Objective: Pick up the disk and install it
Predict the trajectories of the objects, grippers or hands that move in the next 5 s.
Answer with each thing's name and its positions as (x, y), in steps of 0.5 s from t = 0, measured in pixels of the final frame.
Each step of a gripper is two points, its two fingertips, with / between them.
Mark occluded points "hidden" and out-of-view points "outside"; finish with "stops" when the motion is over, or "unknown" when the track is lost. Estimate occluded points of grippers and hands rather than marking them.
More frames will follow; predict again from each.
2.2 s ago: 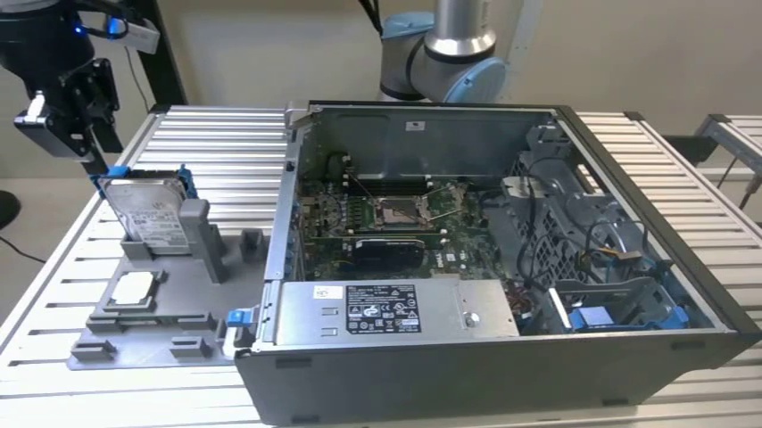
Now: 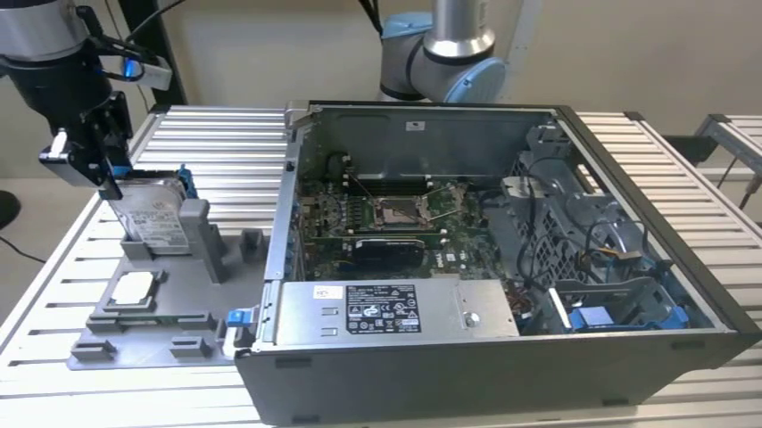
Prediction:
gripper: (129, 158)/(103, 204) (132, 163)/(106, 210) (134, 169)/(109, 215) (134, 169)/(110, 216) (135, 169)/(110, 216) (135, 169)/(111, 216) (136, 170)/(112, 217) (131, 188)/(123, 206) (129, 199)/(129, 199) stops

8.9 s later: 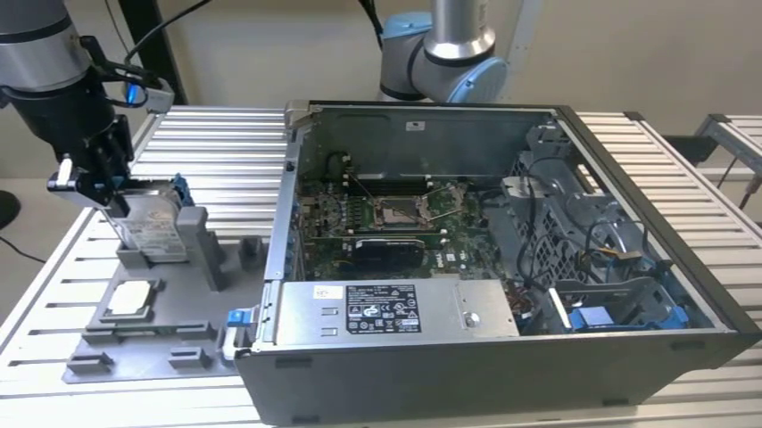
hard disk in blue caddy: (149, 224) (147, 221) (144, 215) (141, 208) (135, 198) (130, 186) (125, 171) (119, 154) (111, 137) (102, 119) (92, 100)
gripper: (124, 207)/(124, 207) (123, 206)/(123, 206) (120, 200)/(120, 200) (117, 194)/(117, 194) (110, 182)/(110, 182) (102, 167)/(102, 167) (93, 151)/(93, 151) (83, 133)/(83, 133) (73, 115)/(73, 115) (62, 94)/(62, 94) (50, 72)/(50, 72)

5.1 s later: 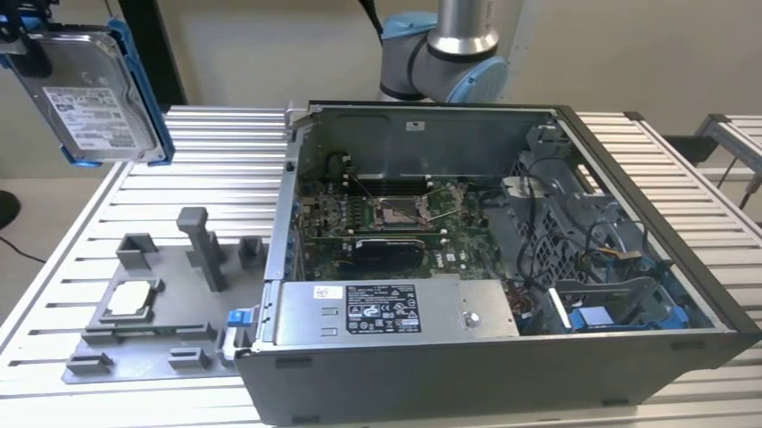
hard disk in blue caddy: (90, 96) (80, 77) (77, 69) (85, 68) (98, 69) (121, 69) (145, 70) (169, 70) (193, 70) (219, 70) (242, 71)
gripper: (48, 68)/(48, 68) (34, 43)/(34, 43) (30, 35)/(30, 35) (32, 35)/(32, 35) (54, 36)/(54, 36) (81, 36)/(81, 36) (108, 37)/(108, 37) (135, 37)/(135, 37) (161, 38)/(161, 38) (187, 38)/(187, 38) (213, 38)/(213, 38)

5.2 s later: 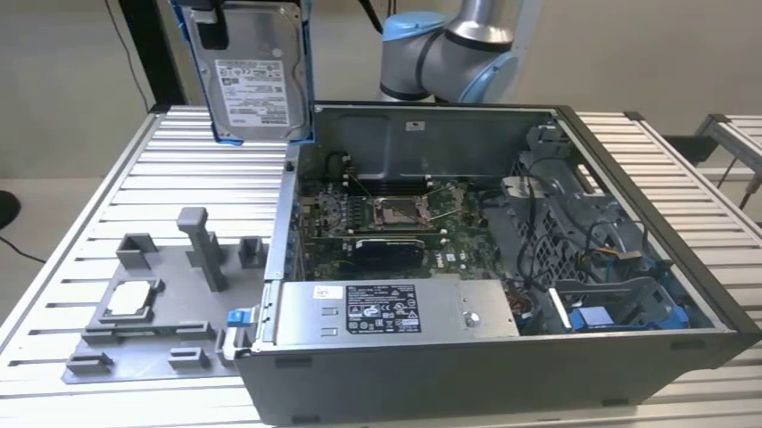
hard disk in blue caddy: (251, 71) (274, 71) (295, 71) (315, 71) (335, 71) (354, 71) (374, 71) (393, 71) (412, 71) (431, 71) (451, 72)
gripper: (223, 39)/(223, 39) (247, 39)/(247, 39) (271, 40)/(271, 40) (291, 40)/(291, 40) (311, 41)/(311, 41) (332, 41)/(332, 41) (352, 41)/(352, 41) (372, 42)/(372, 42) (392, 42)/(392, 42) (411, 43)/(411, 43) (431, 44)/(431, 44)

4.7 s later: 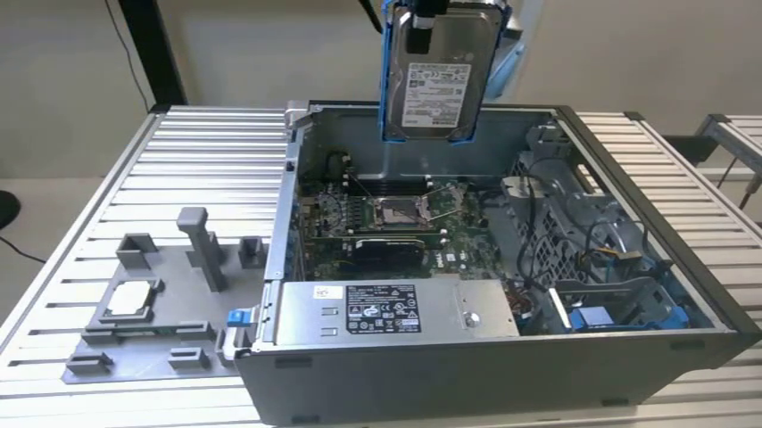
hard disk in blue caddy: (439, 71) (458, 72) (477, 73) (496, 74) (515, 74) (535, 75) (552, 77) (565, 81) (573, 88) (580, 95) (588, 103)
gripper: (419, 43)/(419, 43) (439, 44)/(439, 44) (459, 44)/(459, 44) (480, 45)/(480, 45) (501, 46)/(501, 46) (522, 47)/(522, 47) (543, 49)/(543, 49) (550, 49)/(550, 49) (553, 52)/(553, 52) (562, 61)/(562, 61) (573, 71)/(573, 71)

